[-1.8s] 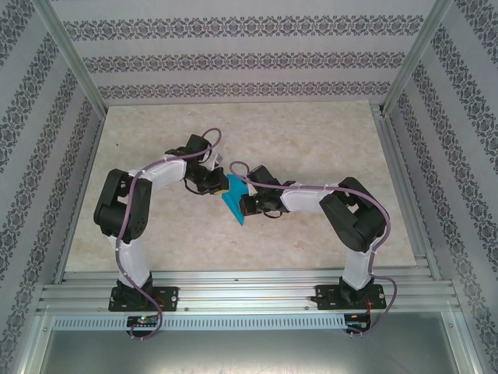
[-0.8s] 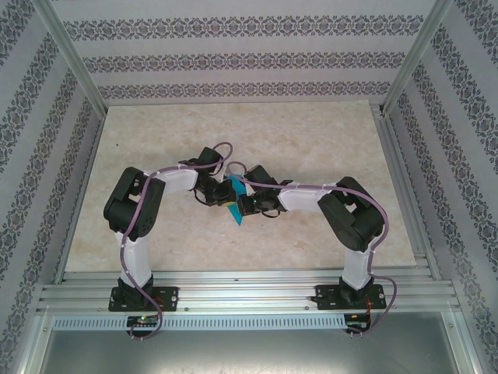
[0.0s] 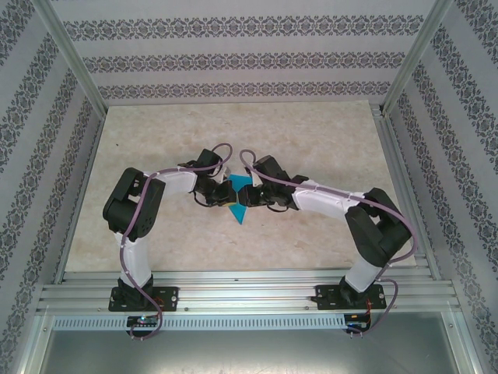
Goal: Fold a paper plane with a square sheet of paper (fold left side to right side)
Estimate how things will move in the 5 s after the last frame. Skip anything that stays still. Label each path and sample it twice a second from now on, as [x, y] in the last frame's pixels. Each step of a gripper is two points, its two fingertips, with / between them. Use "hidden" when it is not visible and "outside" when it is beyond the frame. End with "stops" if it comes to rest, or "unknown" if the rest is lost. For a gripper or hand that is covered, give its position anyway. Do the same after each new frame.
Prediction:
blue paper sheet: [239, 195] [239, 195] [238, 195] [237, 195] [236, 196] [237, 196] [237, 196] [235, 195] [231, 195] [226, 194] [223, 194]
robot's left gripper: [235, 204]/[236, 203] [235, 203]/[236, 203] [235, 203]/[236, 203] [235, 203]/[236, 202] [221, 191]/[222, 190] [235, 205]/[235, 205] [239, 208]/[239, 208] [237, 208]/[237, 208] [229, 206]/[230, 205] [224, 203]/[227, 202] [212, 197]/[218, 196]
robot's right gripper: [239, 200]/[244, 199] [231, 218]/[235, 218] [234, 220]/[237, 220] [234, 222]/[238, 221] [236, 222]/[238, 222] [237, 222]/[238, 222] [237, 222]/[238, 222] [237, 222]/[239, 222] [235, 220]/[237, 220] stops

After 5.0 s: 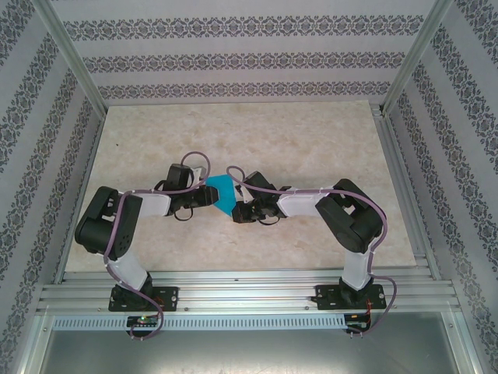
robot's left gripper: [212, 197]/[218, 196] [204, 184]/[208, 183] [217, 201]/[219, 201] [217, 201]/[218, 201] [217, 200]/[218, 200] [218, 199]/[219, 199] [219, 198]/[220, 198] [212, 189]/[220, 187] [199, 194]/[209, 188] [201, 201]/[211, 194] [204, 200]/[210, 193]
robot's right gripper: [234, 220]/[235, 220] [234, 220]/[235, 220] [234, 220]/[235, 220] [235, 219]/[236, 219] [222, 211]/[223, 211] [226, 214]/[227, 215] [238, 222]/[239, 222] [247, 211]/[252, 212] [230, 192]/[234, 192] [234, 197]/[237, 197] [234, 197]/[237, 197]

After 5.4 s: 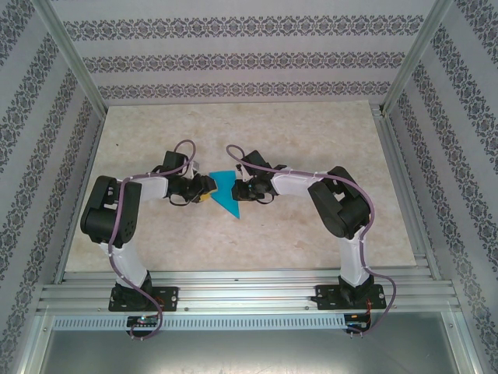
blue paper sheet: [225, 190] [226, 190] [227, 191] [227, 191] [226, 191] [229, 196] [232, 200] stops
robot's left gripper: [211, 195]/[217, 189] [215, 190]/[216, 189] [218, 190]/[218, 189] [218, 190]/[218, 190] [217, 189]/[219, 188] [206, 178]/[216, 171] [204, 205]/[206, 203] [218, 204]/[221, 202] [227, 205]/[230, 202] stops
robot's right gripper: [234, 197]/[237, 197] [234, 197]/[237, 197] [230, 197]/[240, 194] [229, 208]/[239, 203] [232, 207]/[235, 206] [236, 210]/[237, 210] [238, 220]/[240, 218] [237, 220]/[239, 219] [236, 220]/[239, 219] [238, 221]/[242, 220] [240, 225]/[243, 224]

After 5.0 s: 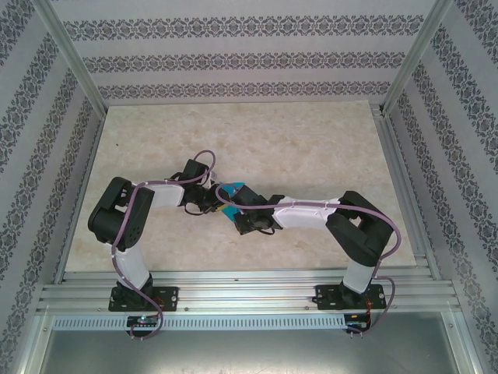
robot's right gripper: [240, 225]/[243, 224] [240, 228]/[243, 227] [241, 203]/[248, 203] [232, 200]/[237, 201] [236, 200]/[236, 200] [240, 198]/[240, 198] [242, 199]/[242, 199] stops

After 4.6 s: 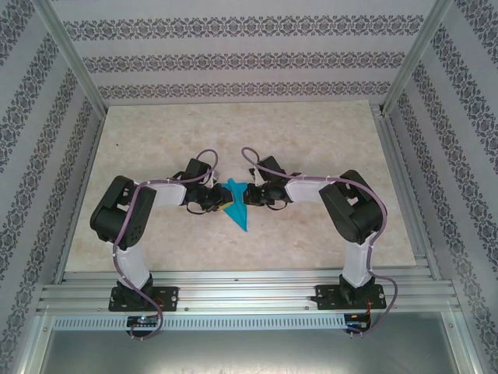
robot's left gripper: [229, 205]/[233, 202] [229, 200]/[234, 196] [235, 196]/[238, 195] [238, 198]/[240, 197] stops
robot's right gripper: [245, 201]/[245, 201] [245, 201]/[245, 201] [245, 201]/[245, 201] [245, 201]/[245, 201] [245, 201]/[245, 201] [245, 197]/[249, 197] [235, 216]/[238, 216] [236, 221]/[239, 221] [240, 226]/[243, 226] [239, 226]/[243, 226] [240, 212]/[245, 213]

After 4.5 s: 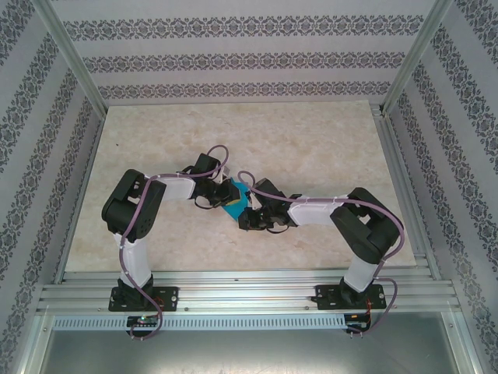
robot's right gripper: [239, 226]/[243, 226] [240, 212]/[244, 213] [236, 213]/[241, 214] [240, 216]/[242, 217] [241, 218]/[244, 218] [242, 218]/[245, 218] [239, 221]/[242, 221] stops

